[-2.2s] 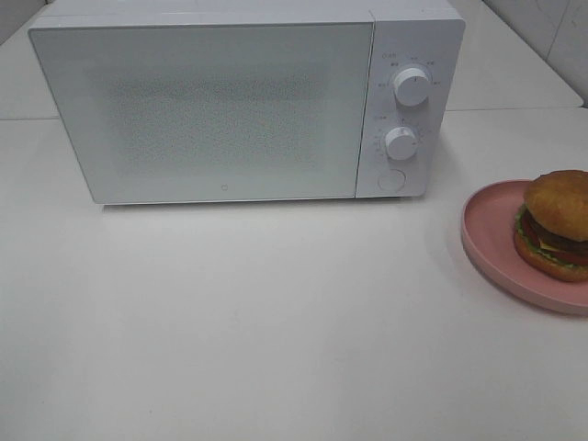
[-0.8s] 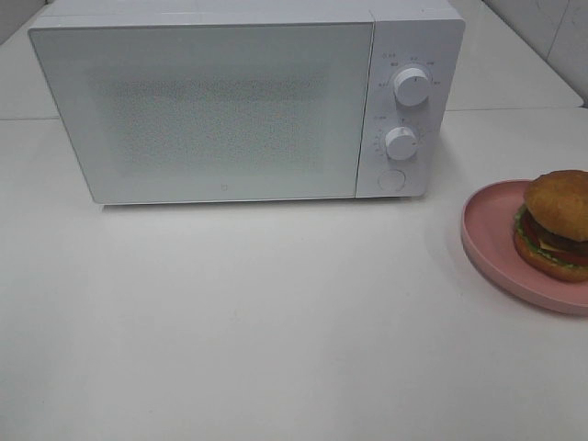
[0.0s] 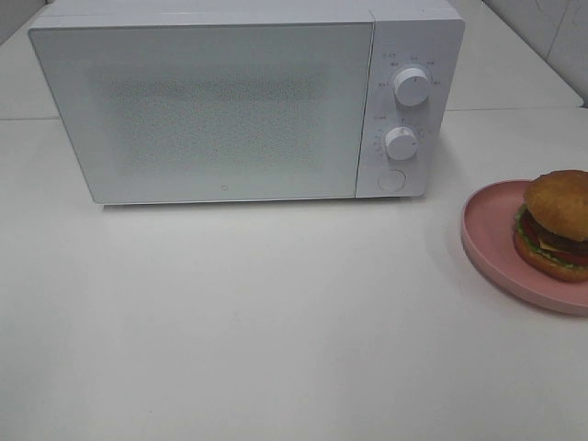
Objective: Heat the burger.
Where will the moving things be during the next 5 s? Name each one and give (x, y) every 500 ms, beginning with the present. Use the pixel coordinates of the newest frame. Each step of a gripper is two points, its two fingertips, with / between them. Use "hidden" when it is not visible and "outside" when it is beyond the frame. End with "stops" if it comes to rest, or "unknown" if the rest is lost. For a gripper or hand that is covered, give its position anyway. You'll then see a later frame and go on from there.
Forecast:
right gripper: outside outside outside outside outside outside (581, 76)/(583, 67) (459, 109)/(461, 99) (381, 169)/(381, 160) (359, 191)/(361, 182) (365, 192)/(369, 185)

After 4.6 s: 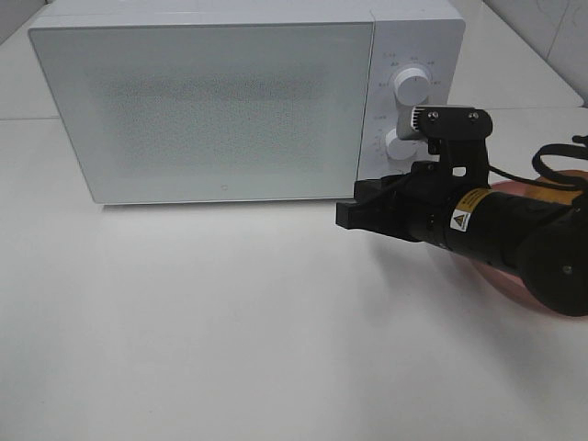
white microwave door: (210, 114) (210, 114) (210, 114) (210, 114) (210, 114) (210, 114) (202, 135) (187, 160) (142, 196) (128, 204) (126, 205)
right gripper: (356, 193)/(358, 185) (368, 192)/(371, 185) (378, 181)/(383, 177) (382, 180)/(387, 178) (383, 182)/(388, 181) (383, 180)/(389, 179) (383, 181)/(388, 179) (384, 182)/(390, 179) (395, 185)/(401, 181) (377, 179)/(382, 174) (365, 187)/(368, 181)

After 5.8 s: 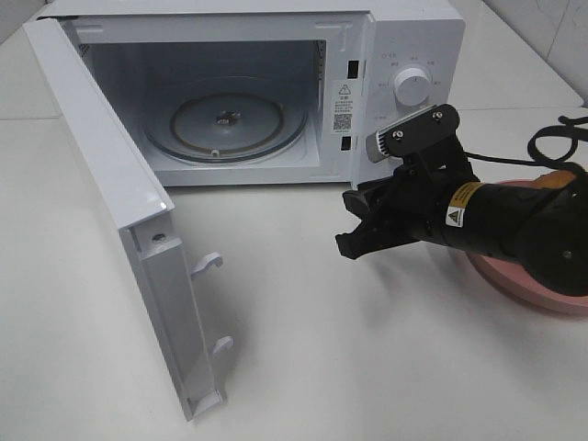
burger: (564, 226) (564, 226) (564, 226) (564, 226) (564, 226) (564, 226) (566, 226) (566, 226) (563, 227) (562, 226) (553, 222)
right gripper: (346, 203)/(348, 195) (374, 209)/(373, 200) (409, 217)/(428, 210) (419, 238)/(464, 224) (414, 262)/(478, 236) (435, 263)/(503, 240) (440, 279)/(504, 254) (442, 294)/(497, 268) (453, 284)/(484, 266) (464, 276)/(479, 264) (463, 275)/(477, 264)

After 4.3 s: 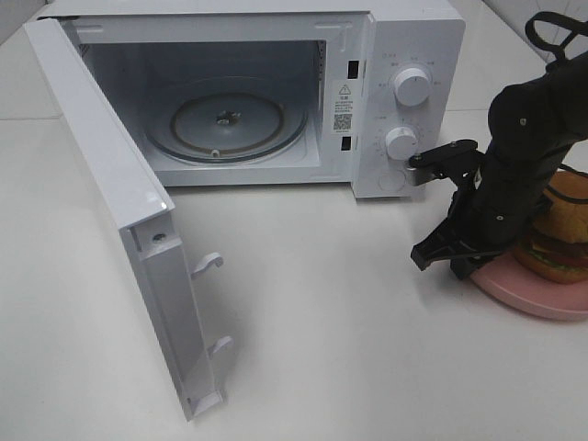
pink plate: (557, 252) (562, 247) (533, 248) (504, 249) (474, 250) (388, 227) (299, 221) (282, 184) (248, 176) (239, 150) (238, 154)
burger: (560, 228) (565, 224) (534, 220) (504, 215) (473, 210) (393, 193) (287, 175) (277, 136) (239, 132) (230, 108) (227, 119)
right gripper: (460, 277)/(477, 266) (469, 274)/(483, 263) (455, 278)/(468, 266) (442, 282)/(453, 270) (428, 286)/(438, 273) (388, 277)/(393, 262) (344, 271)/(347, 255) (327, 234)/(331, 219) (288, 223)/(291, 208) (277, 194)/(279, 180) (275, 196)/(278, 183)

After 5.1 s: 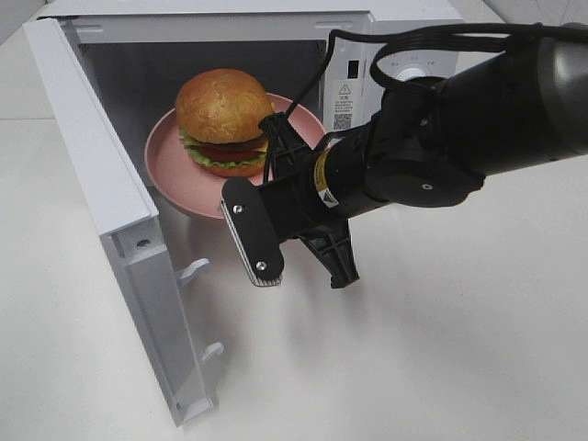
pink plate: (238, 157) (234, 145) (233, 138) (232, 131) stops
burger: (226, 123) (226, 111) (225, 106) (224, 100) (231, 102) (236, 103) stops
right gripper: (275, 198)/(277, 186) (263, 185)/(266, 172) (257, 175)/(259, 163) (251, 166)/(253, 154) (248, 163)/(252, 152) (248, 190)/(269, 152) (262, 196)/(293, 174) (292, 217)/(337, 173) (331, 211)/(394, 178) (438, 193)/(514, 169) outside

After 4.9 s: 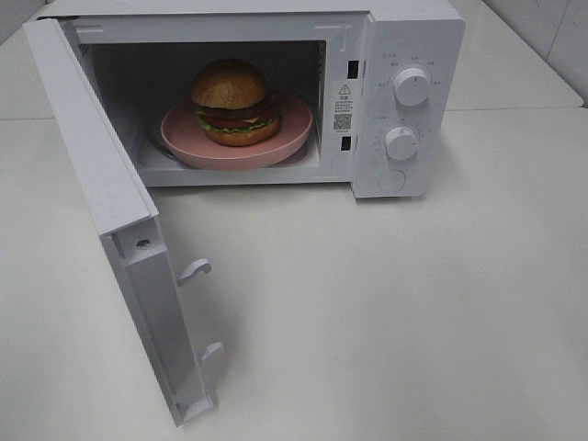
white microwave door: (117, 209) (117, 209) (117, 209) (117, 209) (117, 209) (117, 209) (117, 209) (122, 207) (146, 182) (175, 151) (204, 120)
left gripper: outside outside outside outside outside outside outside (72, 187)/(66, 175) (134, 166)/(128, 154) (212, 139)/(206, 128) (289, 112)/(284, 103)

